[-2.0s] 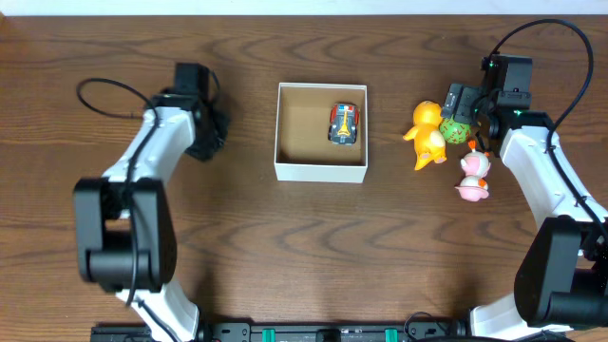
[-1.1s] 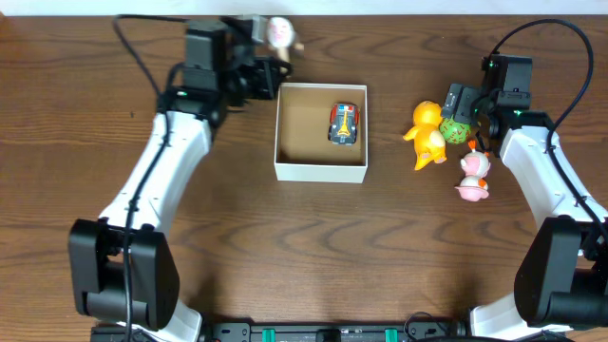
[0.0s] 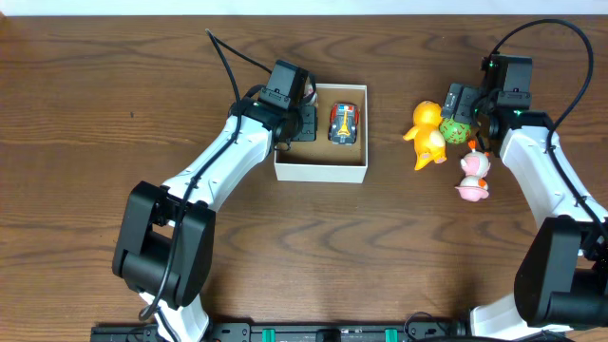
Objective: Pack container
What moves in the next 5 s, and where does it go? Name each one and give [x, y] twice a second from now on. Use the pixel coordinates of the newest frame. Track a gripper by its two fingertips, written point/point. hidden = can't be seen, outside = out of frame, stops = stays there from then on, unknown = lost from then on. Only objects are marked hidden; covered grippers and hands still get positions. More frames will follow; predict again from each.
small white rattle drum with wooden handle: [307, 100] [306, 99] [307, 102] [306, 116] [304, 126] stops
robot's left gripper: [302, 124]/[305, 124] [300, 124]/[303, 124] [301, 131]/[311, 131] [284, 114]/[321, 112] [207, 54]/[240, 43] [217, 124]/[218, 124] [263, 143]/[264, 143] [213, 132]/[229, 129] [138, 133]/[175, 110] stops

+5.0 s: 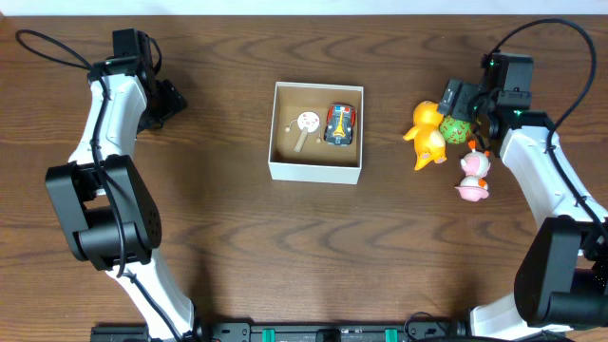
orange rubber animal toy: [427, 134] [427, 134] [427, 134] [427, 134] [427, 134] [427, 135] [427, 141] [421, 137] [380, 82] [338, 28] [325, 86]
green patterned ball: [455, 129] [455, 129] [455, 129] [455, 129] [455, 129] [455, 129] hidden [453, 129] [465, 86] [478, 44] [467, 27]
robot's right gripper: [446, 91]/[490, 103] [415, 85]/[450, 100] [410, 106]/[444, 109] [406, 115]/[441, 111] [392, 123]/[431, 115] [398, 135]/[433, 128] [403, 143]/[431, 137] [415, 127]/[415, 127] [420, 8]/[420, 8] [340, 32]/[340, 32] [323, 95]/[323, 95]

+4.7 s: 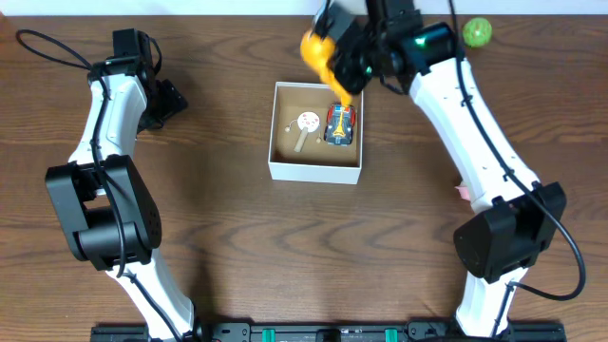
orange rubber animal toy: [325, 65] [324, 100] [323, 123] [319, 127] [316, 130] [321, 139] [321, 147] [318, 142] [331, 149] stops
green patterned ball: [477, 32] [461, 24] [451, 18] stops
robot's right gripper: [329, 68]/[329, 68] [325, 111]/[325, 111] [328, 126]/[328, 126] [325, 128]/[325, 128] [316, 127]/[316, 127] [323, 139]/[323, 139] [322, 158]/[323, 118] [307, 105]/[308, 97] [318, 110]/[318, 110] [334, 132]/[334, 132] [336, 152]/[342, 127]

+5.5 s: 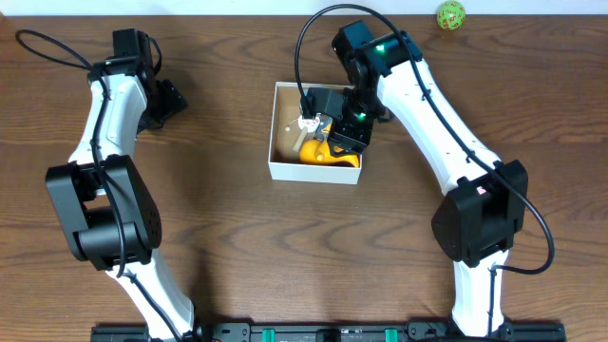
robot's right gripper: [333, 155]/[339, 133] [335, 153]/[338, 139] [341, 164]/[341, 164] [343, 167]/[343, 167] [338, 136]/[338, 136] [337, 127]/[337, 127] [339, 148]/[339, 148] [334, 170]/[342, 140] [331, 171]/[342, 135] [318, 125]/[330, 89] [315, 88]/[315, 88]

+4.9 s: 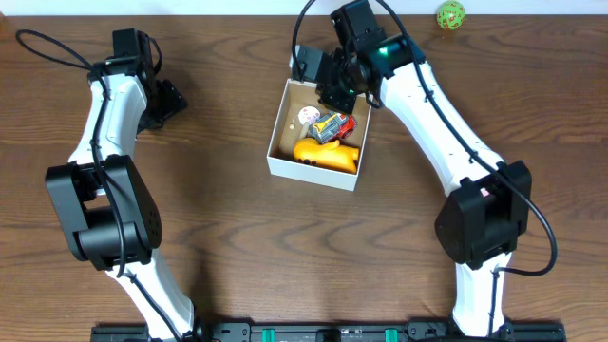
grey and red toy car: [333, 127] [333, 127] [340, 135] [344, 135] [345, 129] [346, 128] [346, 128] [346, 128] [345, 126] [343, 124] [341, 121]
robot's right gripper: [317, 92]/[317, 92] [313, 106]/[313, 106] [325, 121]/[325, 121] [340, 107]/[340, 107] [317, 69]/[317, 69] [373, 48]/[373, 48] [404, 99]/[404, 99] [394, 109]/[394, 109] [389, 116]/[389, 116] [377, 96]/[377, 96] [388, 86]/[388, 86]

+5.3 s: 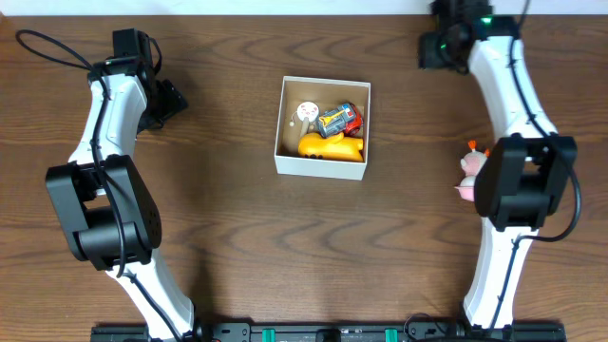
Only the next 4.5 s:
green patterned ball: hidden [450, 15] [450, 15] [450, 15] [450, 15] [448, 15] [440, 13] stops
robot's right gripper: [421, 53]/[446, 52] [443, 16]/[485, 8] [451, 22]/[490, 14] [437, 24]/[479, 13] [451, 31]/[457, 29] [449, 28]/[464, 25] [436, 23]/[470, 16] [431, 16]/[467, 9] [442, 30]/[444, 29] [445, 19]/[445, 19]

